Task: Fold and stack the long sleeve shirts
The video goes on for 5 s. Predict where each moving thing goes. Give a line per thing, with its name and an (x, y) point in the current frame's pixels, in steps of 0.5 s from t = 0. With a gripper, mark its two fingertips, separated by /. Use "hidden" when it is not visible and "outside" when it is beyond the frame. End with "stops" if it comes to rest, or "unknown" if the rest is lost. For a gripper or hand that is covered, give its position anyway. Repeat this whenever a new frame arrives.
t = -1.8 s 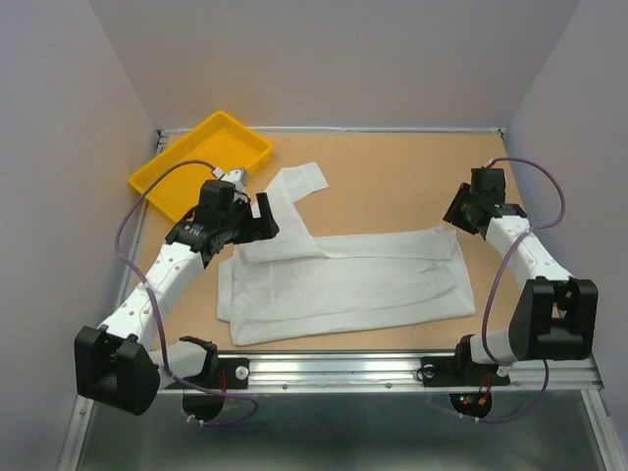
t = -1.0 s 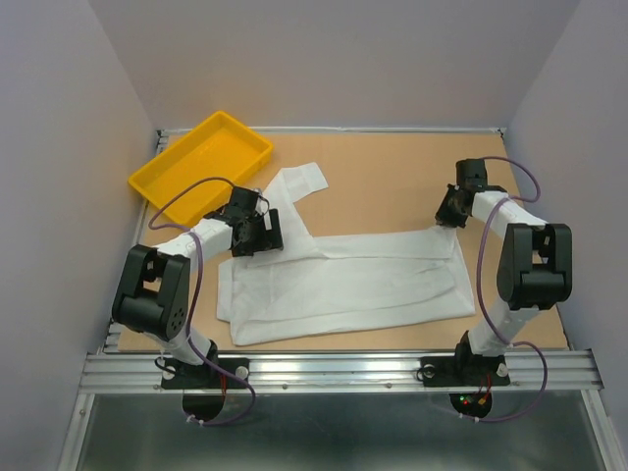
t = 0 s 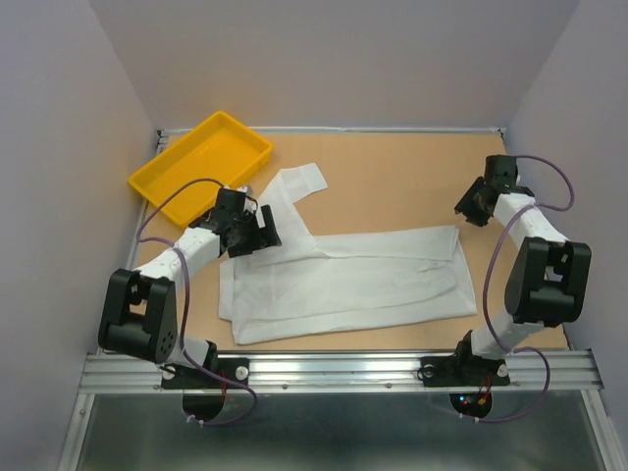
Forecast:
robot's left gripper: (253, 251)/(280, 243) (237, 215)/(266, 206) (244, 205)/(268, 199) (267, 205)/(267, 205) (298, 241)/(304, 243) (294, 258)/(320, 266) (248, 229)/(264, 222) (255, 239)/(260, 236) (244, 231)/(249, 227) (232, 228)/(249, 215) (267, 209)/(289, 202)
robot's right gripper: (460, 213)/(468, 219) (410, 223)/(424, 230) (402, 227)/(415, 233) (401, 230)/(415, 236) (404, 228)/(418, 234) (402, 222)/(416, 227) (405, 223)/(416, 228) (412, 227)/(417, 231) (433, 224)/(438, 229) (449, 213)/(455, 220) (432, 203)/(452, 217)

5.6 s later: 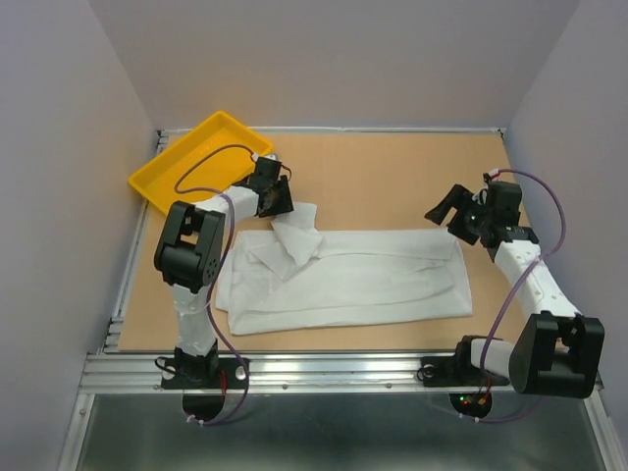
robot's left gripper: (275, 213)/(291, 210) (292, 213)/(292, 213) (358, 243)/(366, 248) (344, 258)/(375, 272) (264, 239)/(294, 232) (252, 241)/(280, 234) (249, 242)/(277, 234) (249, 245)/(276, 238) (246, 242)/(274, 234) (245, 229)/(273, 220) (249, 234)/(276, 225)
robot's right gripper: (426, 215)/(446, 227) (425, 215)/(445, 227) (424, 212)/(444, 224) (406, 233)/(424, 241) (380, 266)/(394, 268) (372, 263)/(385, 263) (368, 260)/(378, 259) (366, 259)/(371, 258) (365, 254)/(365, 254) (375, 277)/(375, 277) (385, 301)/(385, 301)

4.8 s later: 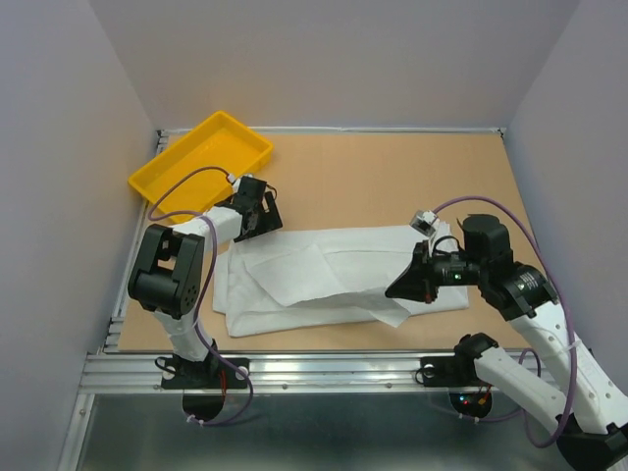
robot's left gripper: (248, 235)/(275, 226) (248, 234)/(275, 225) (244, 234)/(271, 223) (242, 209)/(270, 198) (286, 241)/(314, 247) (272, 250)/(302, 254) (258, 246)/(289, 248) (270, 236)/(297, 237) (296, 232)/(308, 235) (303, 268)/(313, 272) (300, 277)/(311, 281)
robot's right gripper: (384, 293)/(384, 293) (388, 314)/(388, 314) (389, 328)/(389, 328) (380, 309)/(380, 309) (368, 241)/(368, 241) (387, 226)/(387, 226) (405, 233)/(405, 233) (399, 230)/(399, 230) (386, 212)/(386, 212) (385, 203)/(385, 203) (382, 200)/(382, 200)

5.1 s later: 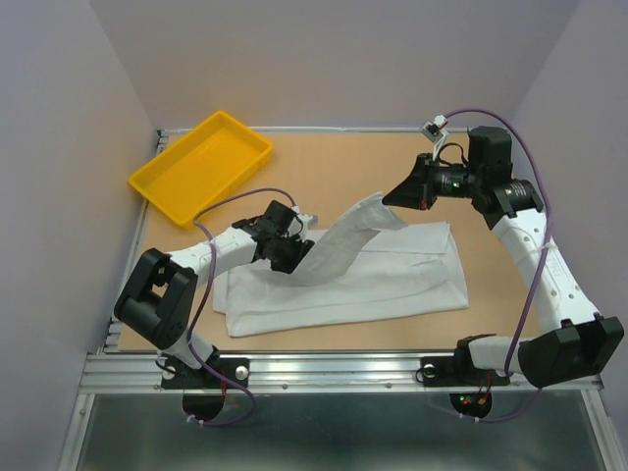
robot's left gripper: (298, 278)/(310, 282) (255, 243)/(281, 241) (248, 240)/(274, 238) (251, 242)/(277, 240) (247, 248)/(272, 245) (242, 259)/(267, 253) (243, 259)/(263, 254) (240, 258)/(265, 252) (237, 244)/(266, 237) (252, 237)/(276, 232) (259, 243)/(283, 238)
robot's right gripper: (382, 199)/(382, 199) (380, 200)/(380, 200) (389, 216)/(389, 216) (411, 231)/(411, 231) (421, 241)/(421, 241) (424, 246)/(424, 246) (427, 247)/(427, 247) (435, 249)/(435, 249) (436, 243)/(436, 243) (426, 232)/(426, 232) (425, 223)/(425, 223)

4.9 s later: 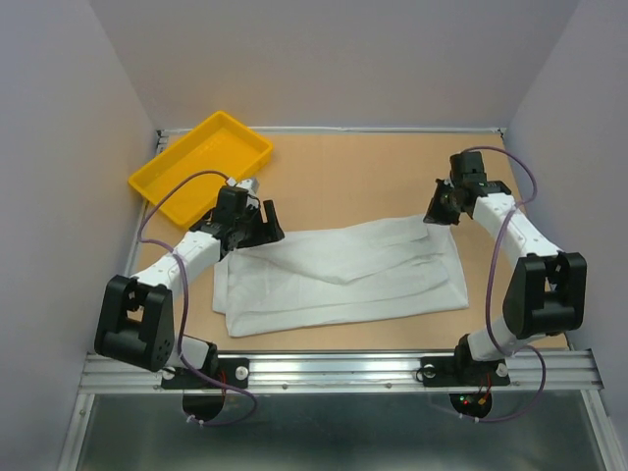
robot's left gripper: (260, 239)/(283, 235) (255, 246)/(279, 242) (253, 246)/(277, 243) (253, 245)/(277, 242) (251, 238)/(277, 236) (257, 229)/(281, 227) (269, 234)/(281, 229) (259, 252)/(264, 247) (246, 242)/(262, 230) (303, 252)/(315, 248) (280, 258)/(291, 252)
robot's right gripper: (425, 221)/(425, 221) (430, 237)/(430, 237) (435, 231)/(435, 231) (442, 244)/(442, 244) (445, 242)/(448, 243) (412, 212)/(424, 216) (325, 257)/(333, 257) (329, 281)/(334, 282) (324, 257)/(330, 257) (334, 248)/(337, 248) (364, 237)/(366, 238)

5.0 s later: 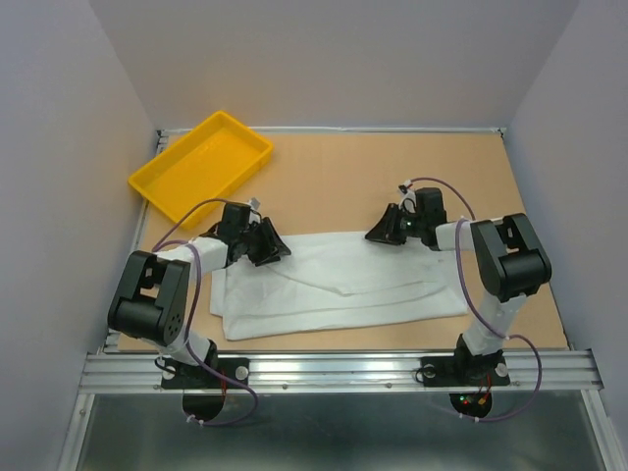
white long sleeve shirt: (338, 282) (338, 282) (337, 285) (336, 286) (338, 287) (338, 287) (343, 279) (350, 275) (355, 272) stops
robot's left gripper: (280, 258)/(291, 252) (262, 247)/(273, 241) (257, 253)/(265, 248) (256, 252)/(264, 247) (239, 250)/(260, 236) (240, 260)/(261, 250) (254, 246)/(272, 238) (295, 196)/(313, 193) (305, 173)/(330, 171) (271, 219)/(292, 213) (278, 225)/(295, 222)
robot's right gripper: (364, 237)/(366, 237) (310, 255)/(312, 255) (307, 281)/(309, 281) (324, 300)/(325, 300) (336, 282)/(344, 279) (371, 261)/(385, 255) (379, 278)/(390, 274) (372, 294)/(383, 292) (359, 267)/(370, 264) (370, 243)/(376, 241) (378, 270)/(383, 269)

